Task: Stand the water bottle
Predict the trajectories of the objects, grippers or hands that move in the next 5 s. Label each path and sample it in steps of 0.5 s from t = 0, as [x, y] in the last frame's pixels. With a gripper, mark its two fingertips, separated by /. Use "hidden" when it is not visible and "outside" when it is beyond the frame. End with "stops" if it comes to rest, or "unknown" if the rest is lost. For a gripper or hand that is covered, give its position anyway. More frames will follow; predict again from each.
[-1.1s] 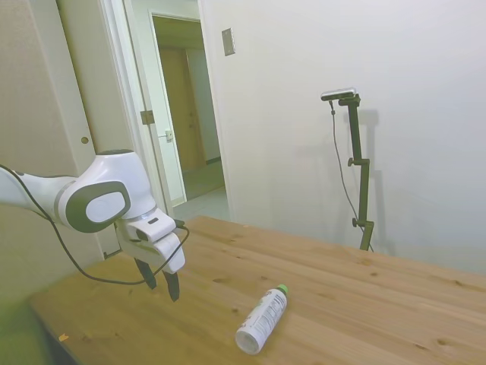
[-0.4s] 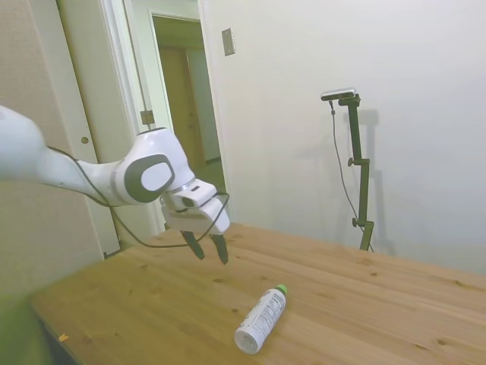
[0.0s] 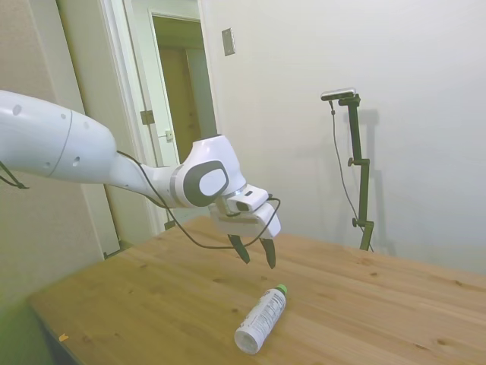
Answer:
white water bottle with green cap: [261, 319] [261, 319] [261, 319] [263, 320] [267, 308] [275, 279] [283, 250] [298, 232] [318, 223] [329, 220] [327, 228]
gripper: [272, 265]/[249, 261] [288, 286]/[264, 280] [296, 298]/[271, 292] [298, 301]/[276, 295] [291, 299]/[280, 295] [293, 273]/[288, 270] [309, 214]/[306, 211] [326, 202]/[324, 200] [336, 187]/[335, 185] [336, 192]/[335, 189] [334, 201]/[333, 199]

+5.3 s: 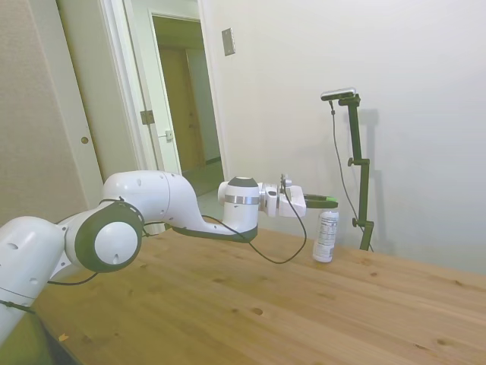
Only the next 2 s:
gripper: [334, 204]/[333, 201] [334, 205]/[332, 202] [332, 206]/[328, 199] [312, 202]/[308, 194] [275, 202]/[267, 198]

